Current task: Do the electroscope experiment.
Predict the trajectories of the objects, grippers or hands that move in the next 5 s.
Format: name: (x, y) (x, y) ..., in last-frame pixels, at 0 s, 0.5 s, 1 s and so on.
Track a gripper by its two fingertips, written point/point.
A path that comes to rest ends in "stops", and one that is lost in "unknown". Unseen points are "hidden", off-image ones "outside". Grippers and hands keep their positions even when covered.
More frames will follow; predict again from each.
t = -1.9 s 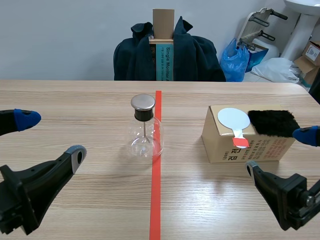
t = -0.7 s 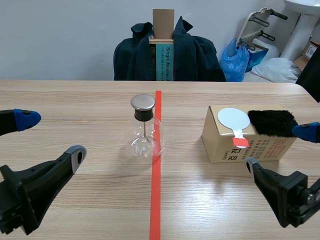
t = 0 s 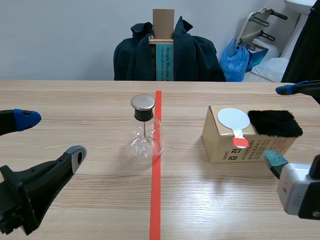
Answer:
white plastic paddle with red-taped handle: (235, 124) (235, 124) (235, 124) (235, 124) (235, 124) (235, 121) (245, 109) (285, 62) hidden hidden hidden
robot's left gripper: (35, 119)/(76, 146) (35, 119)/(76, 146) (35, 119)/(76, 146) (35, 119)/(76, 146) (35, 119)/(76, 146) (35, 119)/(76, 146) (35, 119)/(76, 146) (35, 119)/(76, 146) (61, 147)/(61, 147) (80, 122)/(80, 122) (124, 135)/(124, 135)
robot's right gripper: (265, 156)/(278, 98) (252, 179)/(263, 142) (238, 142)/(253, 108) (238, 157)/(251, 123) (238, 150)/(251, 116) (243, 135)/(243, 134) (243, 135)/(243, 134) outside outside stops

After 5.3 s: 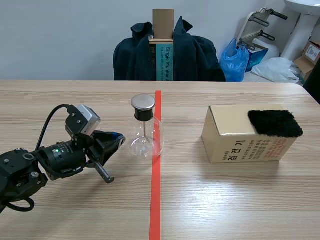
white plastic paddle with red-taped handle: hidden hidden (191, 45) (186, 67) (176, 79) (159, 87) (158, 91) (161, 93) (170, 92) (176, 91) (157, 97)
robot's right gripper: outside outside (208, 75)/(209, 74) (201, 82)/(202, 81) (189, 95)/(189, 95) (177, 101)/(177, 100) (166, 109)/(166, 108) (167, 110)/(167, 109) (187, 104)/(188, 104) (191, 103)/(191, 102) (170, 112)/(170, 112)

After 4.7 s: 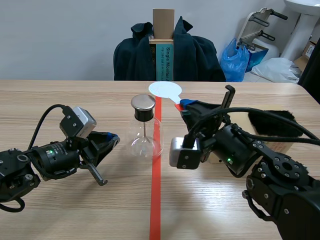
white plastic paddle with red-taped handle: (167, 93) (150, 100) (145, 103) (163, 95) (205, 41) (232, 2) hidden hidden (319, 56) (301, 92) (289, 118)
robot's left gripper: (116, 137)/(116, 137) (116, 137)/(116, 137) (116, 137)/(116, 137) (116, 137)/(116, 137) (116, 137)/(116, 137) (116, 137)/(116, 137) (69, 135)/(75, 145) (24, 133)/(39, 184) (23, 132)/(40, 182) (23, 130)/(40, 179) (23, 130)/(40, 180)
robot's right gripper: (182, 106)/(182, 106) (166, 115)/(166, 114) (165, 116)/(165, 115) (176, 109)/(176, 108) (202, 86)/(203, 85) outside outside outside outside (305, 115)/(305, 114) (299, 138)/(300, 138)

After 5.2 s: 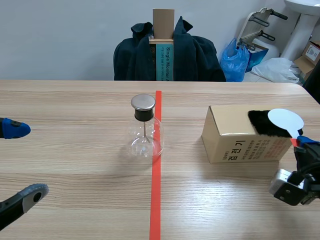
white plastic paddle with red-taped handle: (287, 124) (272, 126) (273, 125) (274, 127) (266, 127) (281, 126) (278, 127) (266, 128) hidden hidden hidden
robot's left gripper: (23, 130)/(40, 180) (23, 130)/(40, 180) (23, 131)/(40, 180) (23, 131)/(40, 180) (23, 131)/(40, 180) (23, 131)/(40, 180) (23, 131)/(40, 180) (23, 131)/(40, 180) (23, 131)/(40, 180) (22, 133)/(41, 181) (23, 129)/(40, 166)
robot's right gripper: (298, 141)/(299, 141) (287, 143)/(287, 143) (283, 147)/(284, 147) (281, 147)/(281, 147) (278, 150)/(278, 149) (290, 149)/(291, 148) (281, 148)/(281, 148) (275, 150)/(275, 149) (292, 115)/(292, 114) outside outside

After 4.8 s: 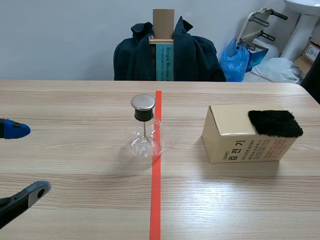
white plastic paddle with red-taped handle: hidden hidden hidden hidden hidden (217, 14) (179, 69) (172, 82) (163, 94) (149, 99) (148, 99)
robot's left gripper: (23, 131)/(43, 177) (28, 144)/(28, 144) (93, 144)/(93, 144) (107, 147)/(107, 147) (111, 146)/(111, 146) stops
robot's right gripper: outside outside outside outside outside (218, 32)/(218, 31) (190, 93)/(190, 92) (188, 104)/(188, 104) (174, 109)/(174, 109) (164, 114)/(164, 114) (164, 114)/(164, 114)

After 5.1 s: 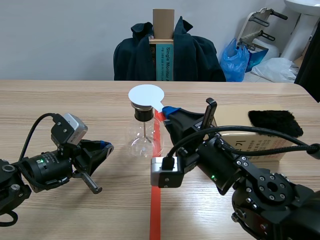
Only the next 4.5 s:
white plastic paddle with red-taped handle: (149, 98) (178, 89) (189, 88) (154, 96) (145, 100) (153, 97) (172, 92) (195, 87) (168, 92) (150, 98)
robot's right gripper: (166, 113)/(166, 113) (189, 104)/(189, 103) (197, 102)/(197, 101) (169, 111)/(169, 111) (162, 115)/(162, 115) (165, 113)/(166, 113) (196, 103)/(196, 102) (202, 101)/(203, 101) (177, 108)/(177, 107) (164, 114)/(164, 113)

